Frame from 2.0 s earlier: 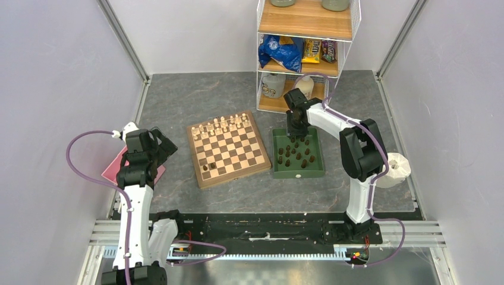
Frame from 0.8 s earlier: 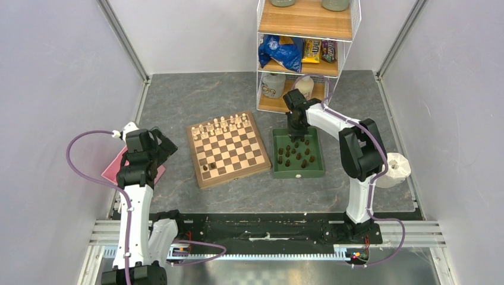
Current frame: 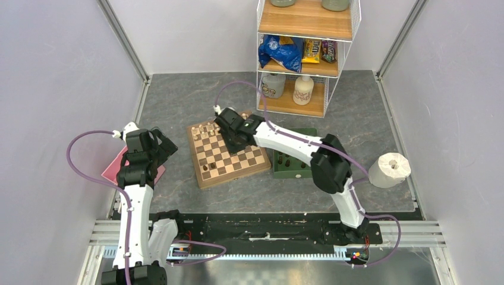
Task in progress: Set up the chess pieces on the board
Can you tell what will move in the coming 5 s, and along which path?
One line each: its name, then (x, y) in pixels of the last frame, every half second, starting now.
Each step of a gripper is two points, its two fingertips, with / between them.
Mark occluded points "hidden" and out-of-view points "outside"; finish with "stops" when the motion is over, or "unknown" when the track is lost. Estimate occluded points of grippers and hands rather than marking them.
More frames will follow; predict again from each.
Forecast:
dark chess pawn: (231, 154) (221, 162) stops
robot's right gripper: (232, 150)/(233, 150) (221, 159)/(222, 159) (222, 161)/(222, 161) (220, 162)/(221, 161) (219, 163)/(222, 161) (217, 164)/(221, 162) (215, 160)/(222, 157) (260, 130)/(269, 128) (297, 131)/(304, 131) (301, 134)/(307, 134) (301, 135)/(306, 135)

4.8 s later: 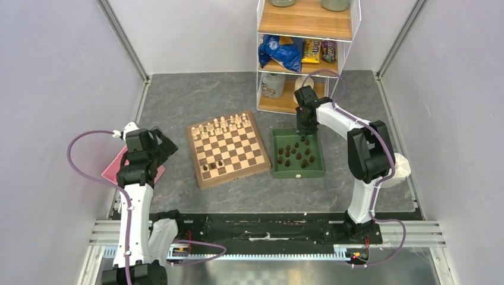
dark chess pawn: (302, 139) (302, 139) (294, 138) (286, 137) (255, 148) (231, 159) (228, 160) stops
robot's right gripper: (301, 134)/(306, 134) (301, 137)/(306, 137) (303, 136)/(304, 136) (300, 133)/(301, 133) (246, 144)/(247, 144) (228, 157)/(229, 156) (228, 158)/(229, 158) (226, 158)/(227, 158) (224, 159)/(229, 157) (248, 137)/(257, 134) (301, 139)/(309, 140)

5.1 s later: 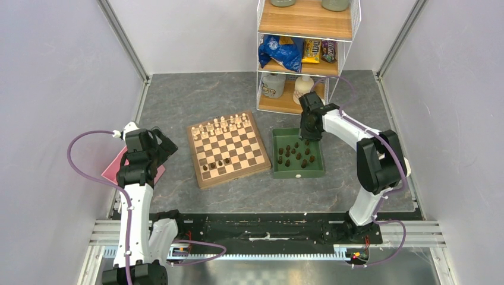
dark chess pawn: (307, 142) (307, 142) (307, 142) (301, 142) (261, 149) (239, 155) (235, 158) stops
robot's right gripper: (303, 139)/(310, 140) (306, 140)/(311, 141) (307, 141)/(310, 141) (308, 137)/(309, 138) (263, 136)/(264, 136) (237, 153)/(238, 153) (236, 156)/(237, 156) (235, 157)/(236, 157) (234, 157)/(236, 156) (232, 158)/(237, 156) (230, 151)/(239, 147)

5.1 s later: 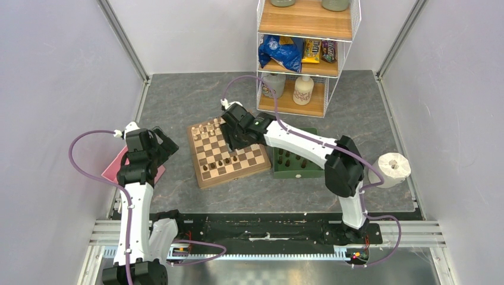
robot's right gripper: (230, 148)/(241, 143) (252, 122)/(267, 120) (273, 104)/(289, 105) (291, 126)/(303, 127) (294, 135)/(301, 136) (296, 145)/(302, 146) (295, 143)/(301, 143) stops

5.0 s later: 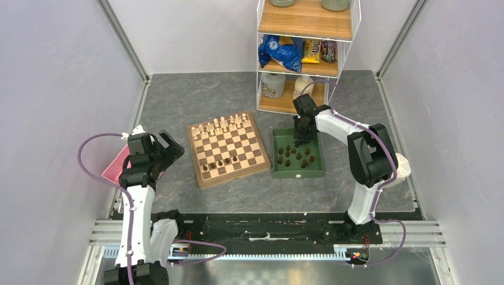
dark chess pawn: (296, 144) (288, 138) (267, 139) (248, 152) (244, 155) stops
robot's right gripper: (297, 143)/(299, 143) (297, 138)/(298, 138) (258, 136)/(259, 136) (247, 149)/(248, 149) (245, 153)/(246, 153) (243, 154)/(244, 153) (241, 155)/(243, 154) (237, 152)/(245, 149) (282, 134)/(292, 134) (287, 145)/(293, 144) (288, 146)/(293, 146)

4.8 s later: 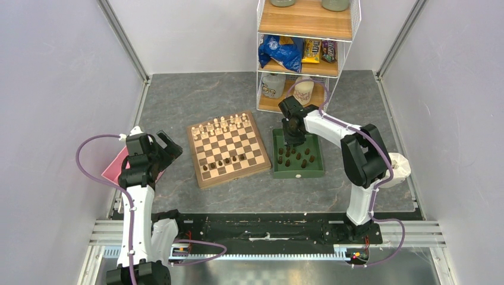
dark chess pawn: (288, 147) (288, 147) (288, 147) (277, 141) (258, 143) (253, 150) (251, 152) stops
robot's right gripper: (288, 145)/(293, 145) (288, 146)/(291, 145) (288, 147)/(290, 147) (289, 139)/(290, 139) (257, 141)/(257, 141) (253, 149)/(254, 149) (251, 151)/(252, 151) (250, 152)/(251, 152) (247, 153)/(253, 151) (264, 133)/(273, 131) (290, 142)/(296, 142)

